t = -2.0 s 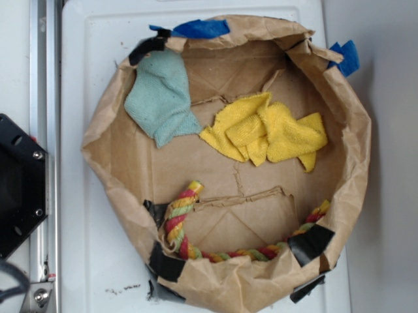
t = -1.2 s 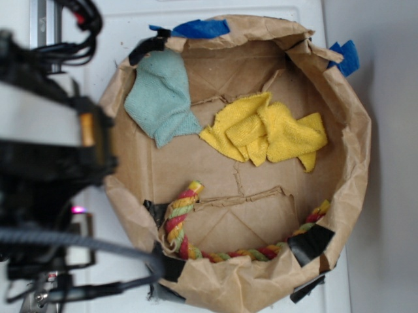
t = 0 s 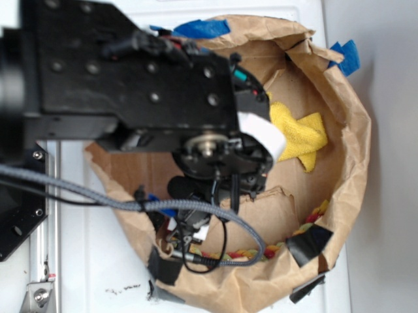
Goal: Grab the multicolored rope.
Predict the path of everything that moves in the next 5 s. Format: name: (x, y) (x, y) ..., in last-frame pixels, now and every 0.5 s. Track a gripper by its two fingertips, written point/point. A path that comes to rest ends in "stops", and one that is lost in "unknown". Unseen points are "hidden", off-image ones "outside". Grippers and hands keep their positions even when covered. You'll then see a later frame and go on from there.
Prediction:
robot's right gripper: (221, 166)/(199, 230) (220, 163)/(200, 223) (215, 182)/(194, 240) (212, 190)/(188, 247) (215, 193)/(185, 246) (228, 172)/(185, 216) (234, 177)/(184, 215) (225, 197)/(172, 228) (225, 208)/(172, 232) (228, 210)/(175, 233) (220, 205)/(167, 225)

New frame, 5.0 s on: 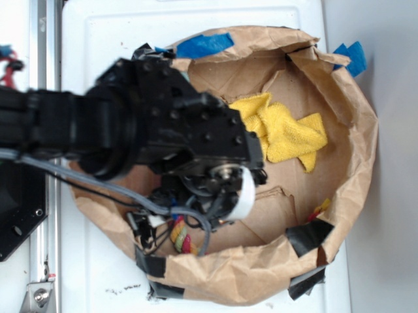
robot's right gripper: (220, 205)/(167, 225) (213, 196)/(158, 215) (218, 195)/(166, 213) (216, 199)/(177, 213) (203, 203)/(183, 211) (209, 198)/(166, 212) (213, 194)/(157, 211) (221, 218)/(163, 230) (217, 228)/(158, 233) (222, 221)/(167, 227) (218, 224)/(177, 228)

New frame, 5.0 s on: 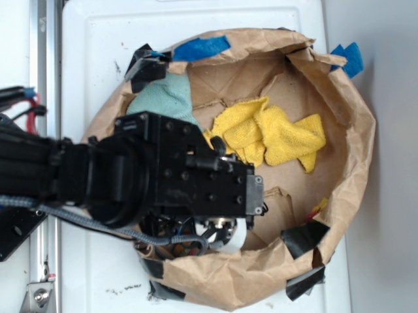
multicolored rope: (229, 250) (229, 250) (229, 250) (229, 250) (230, 254) (230, 256) (231, 257) (233, 256) (242, 250) (249, 245) (252, 237)
robot's right gripper: (218, 224)/(177, 228) (209, 223)/(184, 226) (218, 214)/(174, 222) (237, 220)/(174, 232) (234, 253)/(173, 254) (221, 265)/(163, 258) (218, 258)/(171, 254) (214, 252)/(180, 250) (220, 242)/(193, 243) (230, 224)/(204, 230) (238, 207)/(212, 217)

